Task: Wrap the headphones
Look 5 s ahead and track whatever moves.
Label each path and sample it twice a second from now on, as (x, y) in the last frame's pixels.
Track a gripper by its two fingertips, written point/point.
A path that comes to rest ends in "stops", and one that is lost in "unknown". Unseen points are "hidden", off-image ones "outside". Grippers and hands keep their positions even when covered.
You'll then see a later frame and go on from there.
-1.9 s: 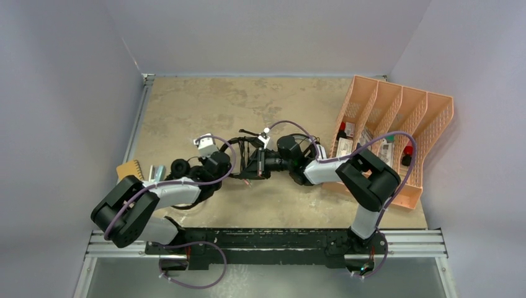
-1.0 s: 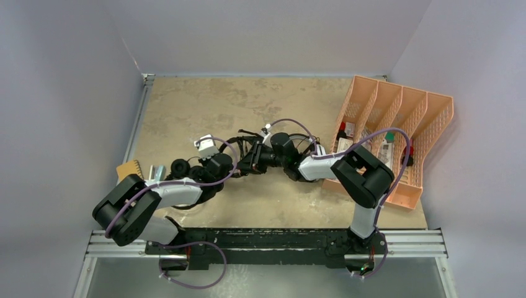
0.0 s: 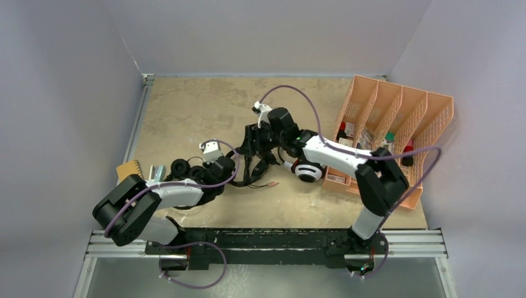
black headset with microphone and cable: (250, 166) (250, 164) (250, 164) (248, 157) (245, 144) (244, 130) (246, 126) (242, 120) (234, 109) (229, 107) (234, 128)
robot's left gripper: (224, 166)/(226, 165) (224, 165)/(227, 164) (224, 165)/(226, 165) (224, 164)/(226, 163) (222, 152)/(225, 151) (218, 131)/(220, 129) (226, 131)/(229, 131) (222, 117)/(224, 117) (209, 102)/(211, 101) (203, 114)/(205, 112) (211, 139)/(213, 138)
robot's right gripper: (239, 152)/(250, 148) (260, 178)/(266, 164) (262, 193)/(264, 179) (263, 181)/(263, 180) (256, 183)/(256, 183) (274, 156)/(274, 156) (289, 122)/(289, 122) (281, 136)/(281, 136) (244, 144)/(244, 144) (234, 137)/(234, 137) (233, 141)/(233, 141)

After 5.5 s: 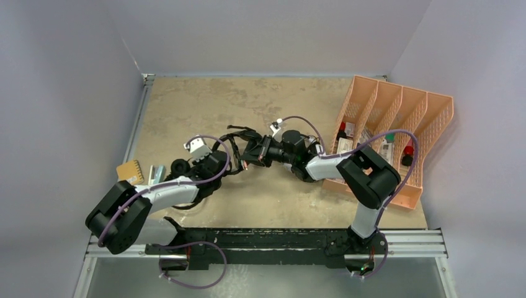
robot's left gripper: (214, 159)/(216, 158) (216, 166)/(224, 161) (219, 165)/(233, 158) (231, 157)/(240, 154) (237, 155)/(239, 154) (237, 157)/(238, 157) (232, 159)/(237, 156) (226, 160)/(239, 156) (240, 159)/(249, 157) (240, 156)/(242, 156) (238, 152)/(239, 152)
robot's right gripper: (241, 157)/(241, 157) (243, 161)/(243, 161) (244, 161)/(244, 161) (244, 162)/(244, 162) (243, 159)/(243, 159) (242, 153)/(242, 153) (241, 151)/(241, 151) (241, 151)/(241, 151) (240, 150)/(240, 150) (239, 147)/(240, 149) (244, 141)/(253, 144)

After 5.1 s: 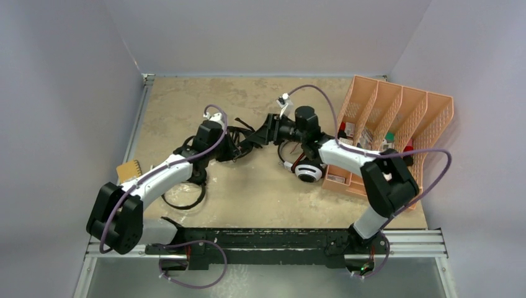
robot's left gripper: (239, 153)/(240, 152) (237, 154)/(238, 153) (235, 152)/(236, 152) (234, 152)/(235, 152) (231, 150)/(232, 149) (228, 143)/(230, 142) (218, 142)/(226, 136) (214, 137)/(224, 131) (232, 149)/(238, 147) (231, 144)/(234, 143) (227, 145)/(233, 143)
robot's right gripper: (248, 139)/(257, 138) (251, 147)/(252, 135) (240, 150)/(239, 143) (235, 151)/(234, 145) (232, 148)/(232, 148) (234, 141)/(234, 141) (236, 141)/(236, 141) stops

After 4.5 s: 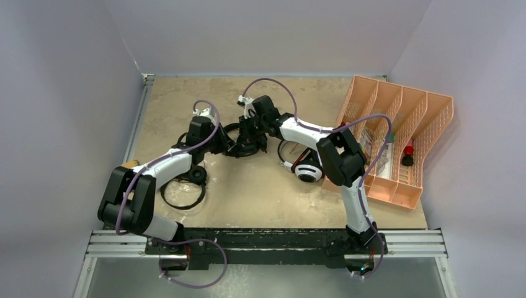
robot's right gripper: (238, 142)/(239, 141) (238, 142)/(239, 142) (237, 143)/(240, 142) (240, 140)/(245, 139) (249, 137)/(256, 134) (261, 147)/(263, 138) (259, 151)/(259, 145) (258, 145)/(258, 145) (248, 141)/(248, 141) (251, 142)/(250, 142) (253, 145)/(251, 139)

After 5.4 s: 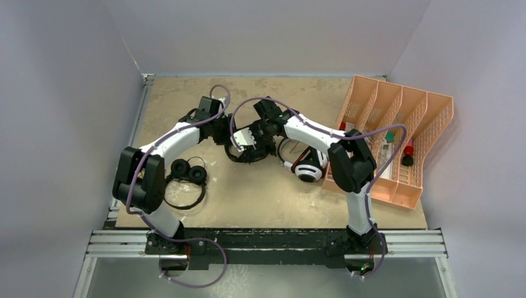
robot's left gripper: (235, 143)/(241, 141) (233, 137)/(241, 136) (242, 141)/(249, 139) (250, 138)/(254, 137) (250, 139)/(254, 138) (252, 140)/(253, 140) (249, 141)/(250, 141) (239, 139)/(245, 138) (234, 142)/(244, 141) (221, 138)/(231, 134) (217, 134)/(227, 131)
robot's right gripper: (256, 142)/(252, 133) (258, 137)/(253, 123) (255, 136)/(250, 120) (256, 135)/(251, 120) (256, 136)/(251, 120) (256, 135)/(251, 120) (261, 127)/(259, 108) (267, 124)/(268, 105) (261, 125)/(275, 107) (256, 164)/(259, 162) (266, 165)/(267, 165)

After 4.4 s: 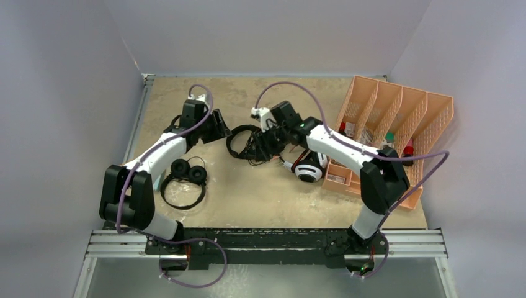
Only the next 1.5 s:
robot's right gripper: (256, 159)/(264, 153) (266, 169)/(268, 168) (260, 153)/(261, 152) (259, 162)/(270, 154)

